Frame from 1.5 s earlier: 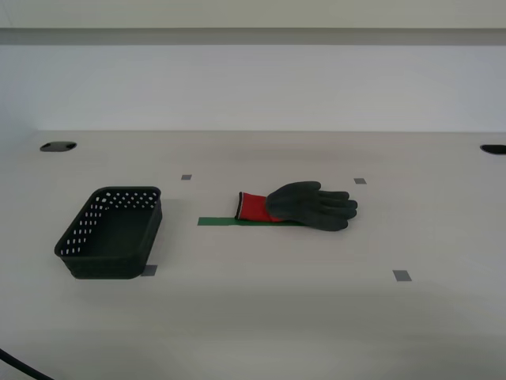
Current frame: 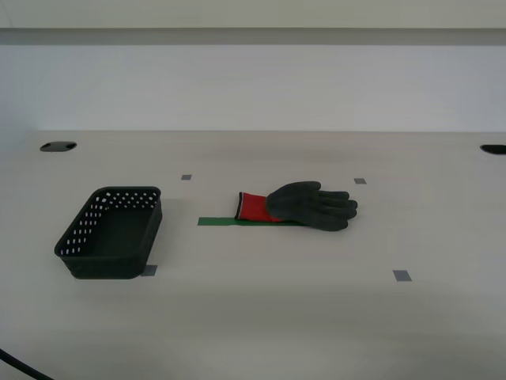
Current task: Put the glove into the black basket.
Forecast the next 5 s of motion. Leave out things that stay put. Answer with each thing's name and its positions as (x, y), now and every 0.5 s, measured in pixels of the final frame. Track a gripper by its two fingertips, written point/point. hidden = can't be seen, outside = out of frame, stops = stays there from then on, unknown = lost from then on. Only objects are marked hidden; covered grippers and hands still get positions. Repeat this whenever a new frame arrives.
robot's left gripper: outside outside (183, 43)/(183, 43) (272, 106)/(272, 106) (293, 177)/(293, 177) (283, 193)/(296, 197) (281, 209)/(299, 215) (294, 209)/(295, 210) (291, 197)/(315, 205) (308, 205)/(333, 213) (301, 209)/(326, 216)

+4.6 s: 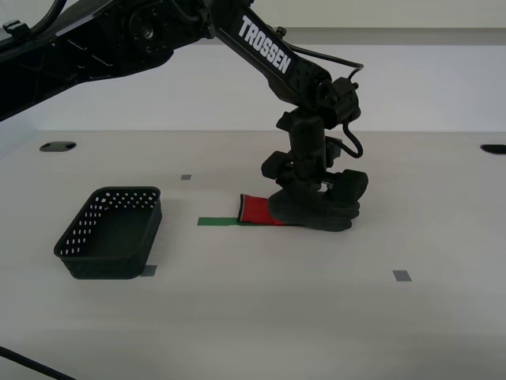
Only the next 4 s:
black glove with red cuff: (300, 207) (300, 209) (299, 210) (279, 155) (201, 120) (127, 167) (109, 203) (108, 212) (108, 212)
robot's left gripper: (303, 205)/(328, 214) (300, 211)/(325, 218) (306, 219)/(306, 219) (289, 171)/(289, 172) (202, 82)/(202, 82) (97, 169)/(98, 169) (74, 187)/(95, 192) (89, 174)/(89, 174) (90, 173)/(90, 173)

